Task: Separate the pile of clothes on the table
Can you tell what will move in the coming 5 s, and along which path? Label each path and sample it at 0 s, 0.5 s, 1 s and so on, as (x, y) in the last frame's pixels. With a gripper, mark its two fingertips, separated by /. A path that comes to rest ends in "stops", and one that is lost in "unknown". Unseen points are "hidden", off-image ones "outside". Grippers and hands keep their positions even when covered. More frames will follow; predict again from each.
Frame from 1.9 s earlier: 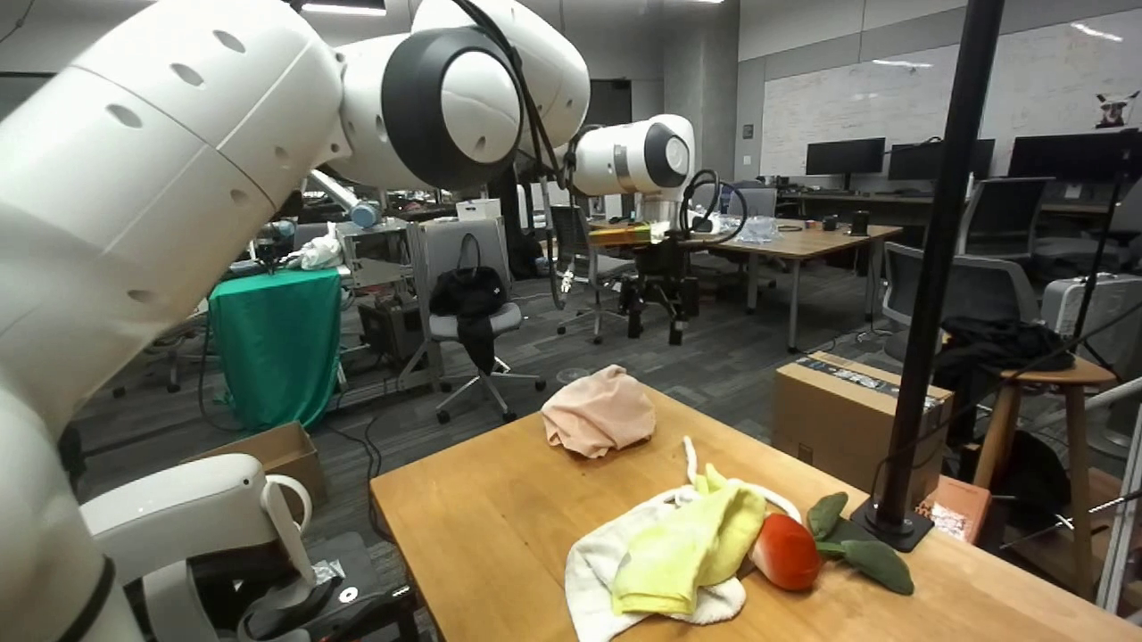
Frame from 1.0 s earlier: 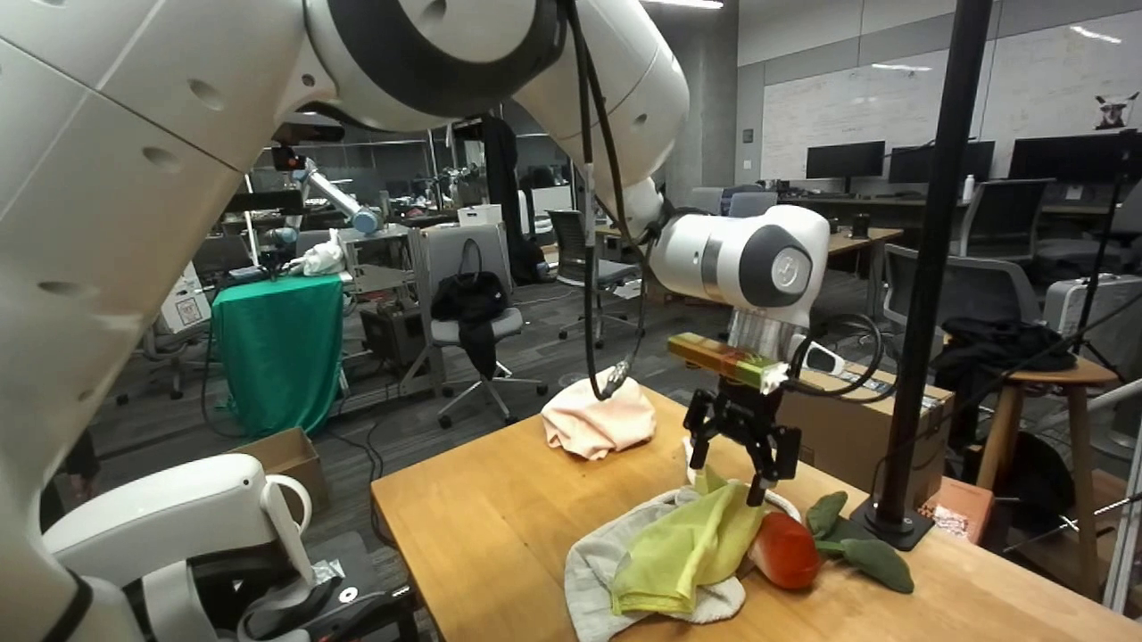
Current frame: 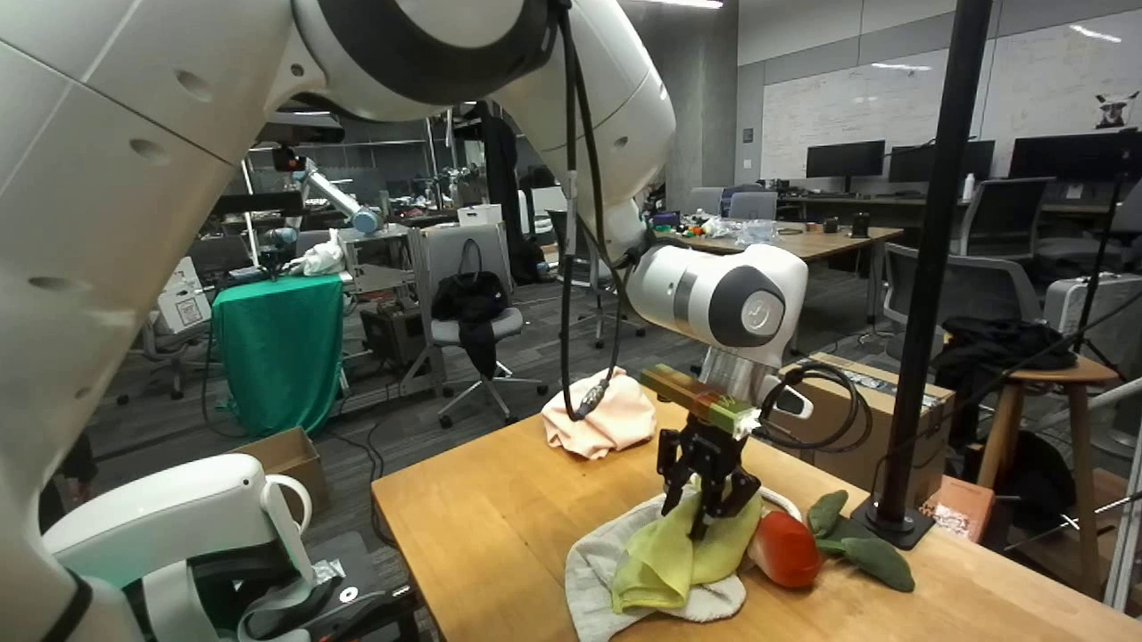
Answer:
yellow cloth: (687, 546) (687, 535) (693, 493) (681, 420) (608, 400) (545, 389) (525, 419) (504, 446) (483, 445) (465, 446) (460, 446)
gripper: (699, 541)/(669, 518) (685, 511)/(683, 509) (693, 468)/(690, 467) (672, 379)/(670, 378) (592, 332)/(589, 331) (535, 349)/(533, 349) (502, 394)/(500, 393) (461, 399)/(459, 397) (448, 397)/(447, 396) (428, 397)/(426, 395) (423, 398)/(421, 396)

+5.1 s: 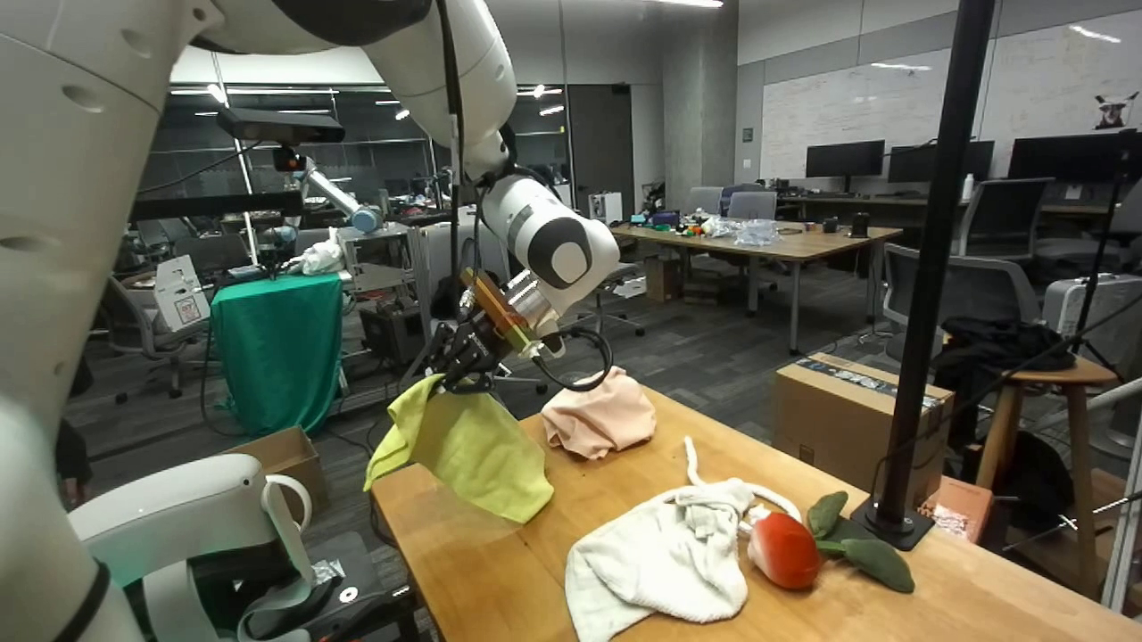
yellow cloth: (462, 446) (447, 482) (443, 494) stops
gripper: (423, 400)/(420, 395) (442, 412)/(420, 382) (507, 428)/(473, 390) (593, 473)/(551, 440) (640, 506)/(597, 473) (673, 530)/(631, 495) (688, 550)/(645, 515) (690, 571)/(651, 534) (695, 578)/(659, 540) (691, 583)/(658, 545) (675, 603)/(653, 574)

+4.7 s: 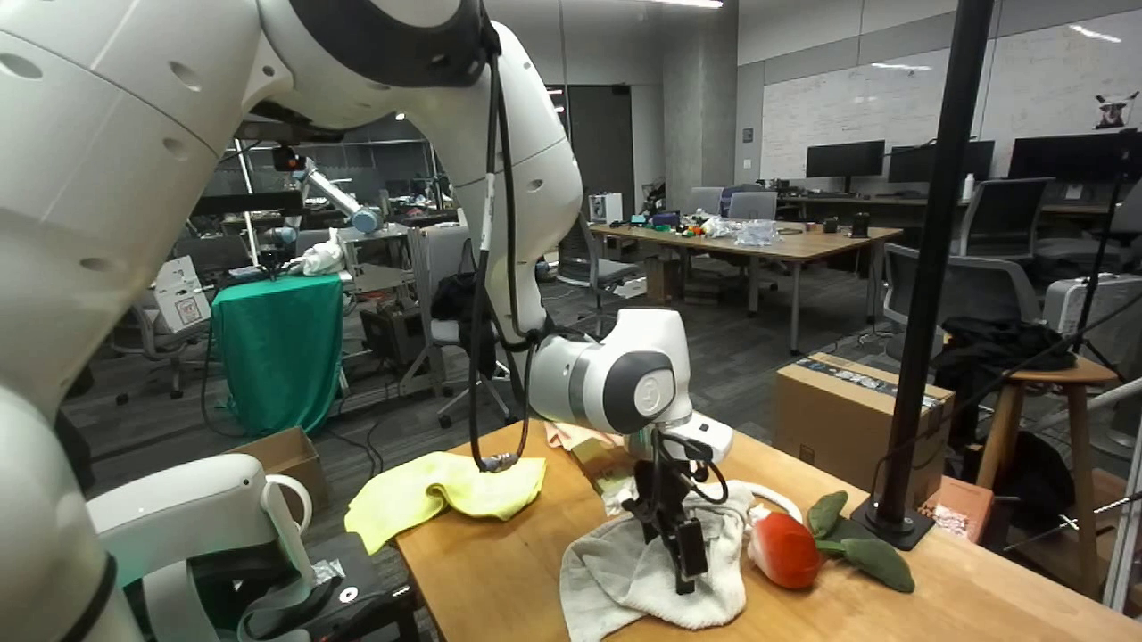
white towel: (653, 565) (657, 563) (676, 562) (735, 562) (762, 543) (715, 534) (657, 527) (605, 539) (579, 555) (575, 622) (582, 622)
red plush radish with green leaves: (817, 547) (818, 547) (823, 549) (836, 555) (851, 566) (848, 564) (841, 560) (839, 558) (837, 557) (834, 554) (824, 551)
gripper: (685, 592)/(653, 553) (673, 601)/(657, 579) (695, 587)/(692, 584) (758, 571)/(756, 569) (777, 535)/(777, 535) (711, 501)/(711, 501) (657, 501)/(657, 501) (605, 517)/(605, 517) (577, 530)/(576, 530) (588, 562)/(565, 539) (626, 569)/(574, 517)

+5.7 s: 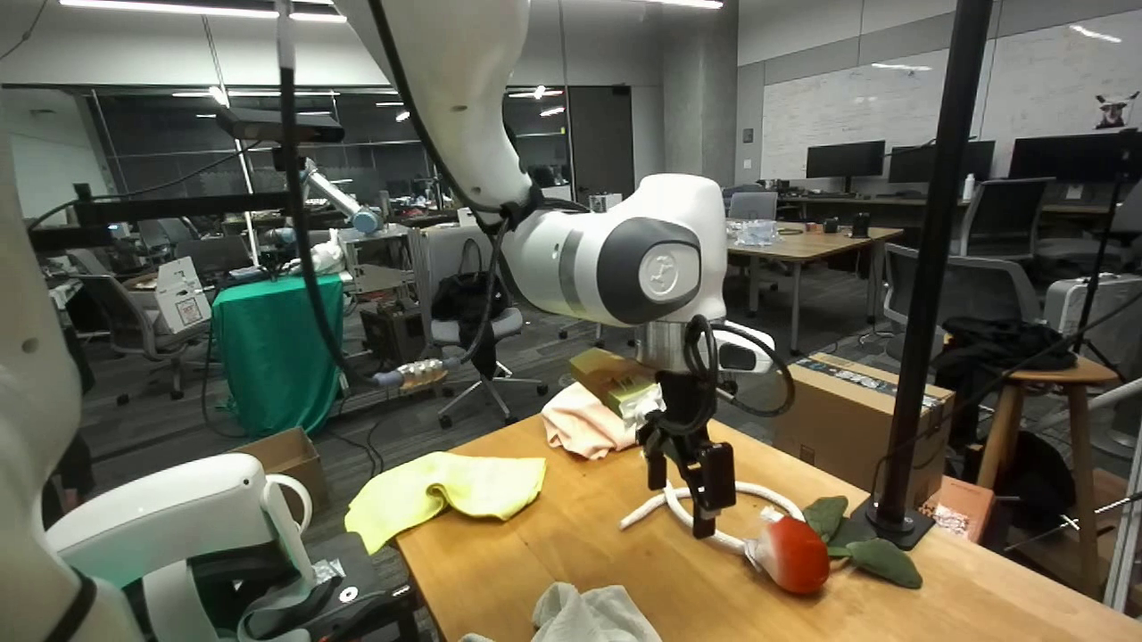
gripper: (703, 533)/(658, 490) (735, 533)/(700, 492) (732, 571)/(708, 525) (709, 585)/(695, 535) (738, 518)/(717, 477) (776, 470)/(750, 436) (807, 469)/(776, 441) (812, 490)/(777, 463) (827, 528)/(790, 498) (834, 558)/(796, 523) (838, 584)/(800, 545)

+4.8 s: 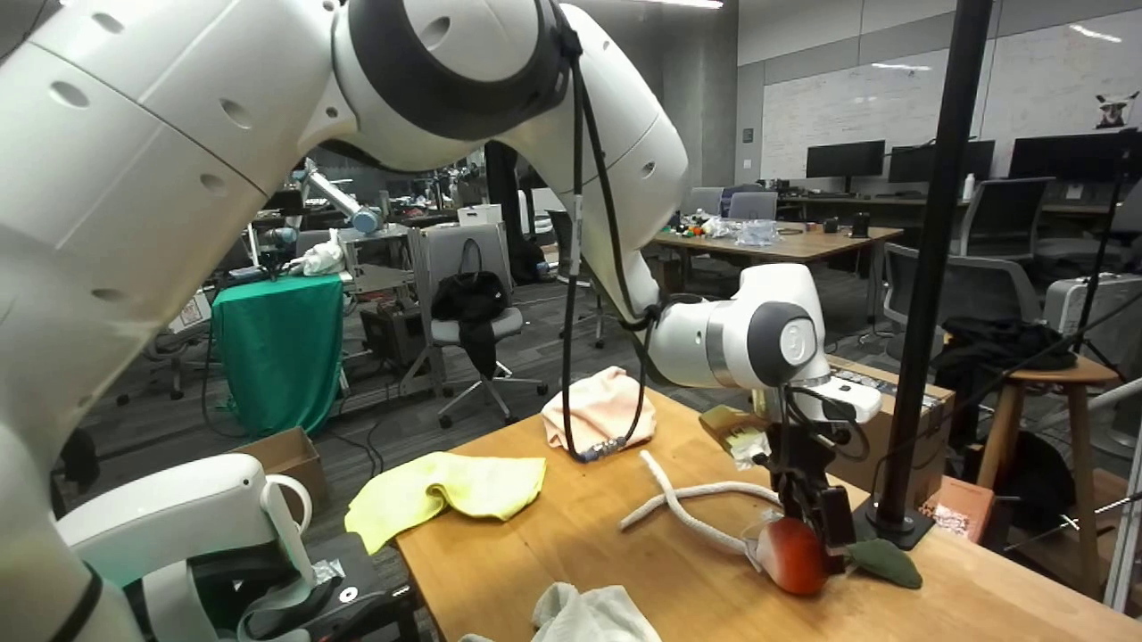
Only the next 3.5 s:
red plush radish with green leaves: (826, 555) (833, 566) (855, 585) (876, 597) stops
gripper: (836, 571)/(798, 534) (844, 610)/(806, 567) outside/(832, 595) outside/(853, 608) outside/(864, 616) (820, 577)/(776, 540) (739, 472)/(682, 450) (680, 399)/(613, 381)

